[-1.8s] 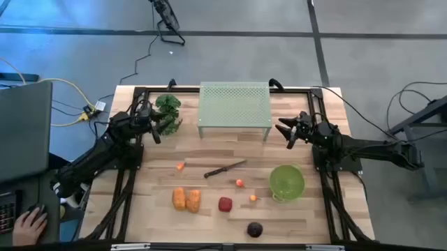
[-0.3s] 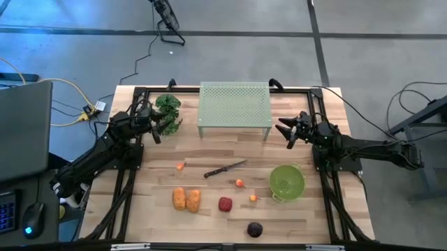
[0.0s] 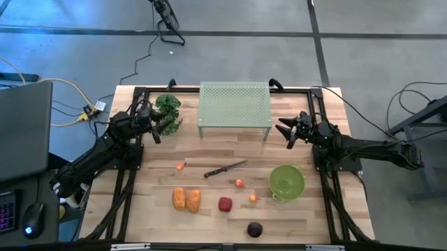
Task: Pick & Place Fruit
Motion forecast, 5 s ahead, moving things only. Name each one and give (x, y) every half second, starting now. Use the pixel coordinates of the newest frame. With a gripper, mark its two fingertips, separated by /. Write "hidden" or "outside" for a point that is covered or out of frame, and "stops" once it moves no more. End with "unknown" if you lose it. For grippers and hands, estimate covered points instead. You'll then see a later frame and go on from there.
robot's left gripper: (170, 115)/(173, 122) (170, 115)/(173, 122) (170, 115)/(173, 122) (170, 115)/(173, 122) (170, 114)/(172, 120) (172, 118)/(173, 124) (173, 121)/(174, 127) stops
robot's right gripper: (275, 125)/(278, 120) (275, 125)/(278, 120) (275, 125)/(278, 120) (276, 124)/(278, 119) (280, 117)/(282, 112) (284, 113)/(286, 108) (279, 114)/(281, 107) (277, 121)/(279, 113) (277, 139)/(277, 131) (276, 152)/(275, 142) (277, 161)/(277, 151)

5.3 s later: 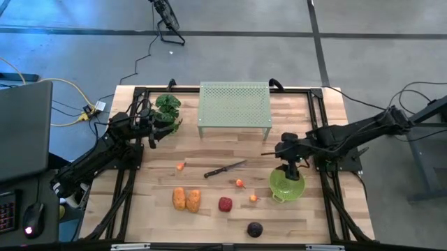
green colander bowl: (287, 183) (287, 183) (287, 183) (285, 184) (280, 185) (278, 186) (276, 184) (271, 181) (263, 169) (254, 151) (250, 120)
robot's right gripper: (277, 168)/(276, 158) (276, 171)/(275, 161) (276, 174)/(275, 164) (277, 172)/(277, 163) (278, 168)/(278, 167) (279, 170)/(279, 170) (280, 170)/(280, 169) (278, 166)/(278, 166) (267, 163)/(267, 163) (260, 143)/(260, 143) (259, 113)/(259, 113)

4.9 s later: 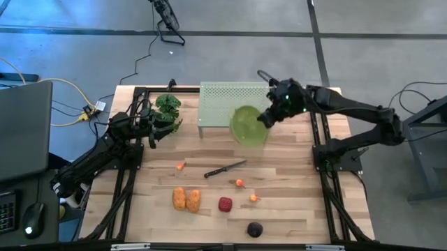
green colander bowl: (249, 126) (254, 96) (260, 91) (257, 95) (254, 99) (256, 98) (254, 100) (251, 100) (248, 100) (250, 101) (252, 101)
robot's right gripper: (259, 118)/(259, 118) (266, 95)/(266, 95) (273, 92)/(273, 92) (275, 94)/(275, 94) (269, 100)/(269, 100) (271, 99)/(271, 99) (270, 100)/(270, 100) (261, 103)/(261, 103) (263, 99)/(263, 99) (267, 101)/(268, 101) (263, 99)/(267, 99)

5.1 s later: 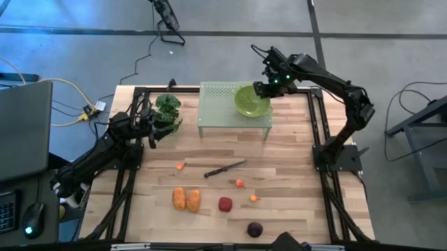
robot's left gripper: (173, 124)/(174, 130) (173, 124)/(174, 130) (173, 125)/(174, 130) (173, 124)/(174, 130) (172, 120)/(172, 127) (172, 119)/(171, 126) (179, 115)/(179, 121) (185, 131)/(184, 139) (179, 154)/(177, 163) (177, 164)/(177, 172) (176, 165)/(181, 171)
robot's right gripper: (262, 99)/(267, 99) (262, 98)/(267, 98) (270, 90)/(275, 89) (280, 102)/(285, 98) (280, 119)/(285, 115) (277, 135)/(281, 130) (271, 147)/(274, 142) (265, 151)/(268, 146) (261, 153)/(263, 148) (257, 156)/(260, 151) (256, 156)/(259, 151)

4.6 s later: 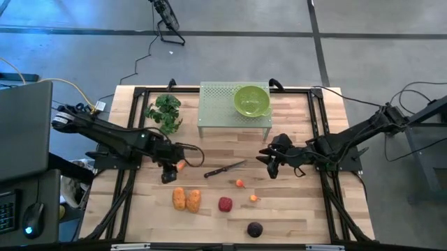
orange-red cherry: (180, 167) hidden hidden hidden hidden hidden hidden hidden hidden (207, 165) (210, 156)
robot's left gripper: (177, 164)/(178, 172) (176, 165)/(181, 171) (177, 165)/(182, 170) (178, 165)/(183, 170) (178, 164)/(184, 169) (178, 164)/(183, 170) (178, 165)/(183, 170) (185, 168)/(186, 170) (203, 163)/(204, 166) (208, 164)/(209, 167) (209, 155)/(210, 158)
robot's right gripper: (257, 157)/(259, 152) (256, 156)/(259, 151) (256, 156)/(259, 151) (256, 156)/(258, 151) (256, 156)/(258, 151) (256, 156)/(258, 151) (256, 156)/(258, 151) (256, 161)/(258, 156) (258, 169)/(259, 164) stops

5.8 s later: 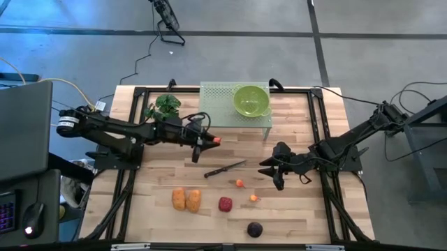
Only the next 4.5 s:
orange-red cherry: (217, 140) (221, 124) (225, 108) (231, 93) (238, 84) (240, 96) (244, 100) (249, 103) stops
robot's left gripper: (220, 141)/(220, 144) (225, 128)/(225, 131) (226, 107)/(227, 109) (233, 92)/(234, 95) (240, 85)/(241, 87) (241, 97)/(242, 99) (242, 99)/(244, 102) (241, 99)/(243, 104) (242, 97)/(245, 103) (238, 96)/(241, 103)

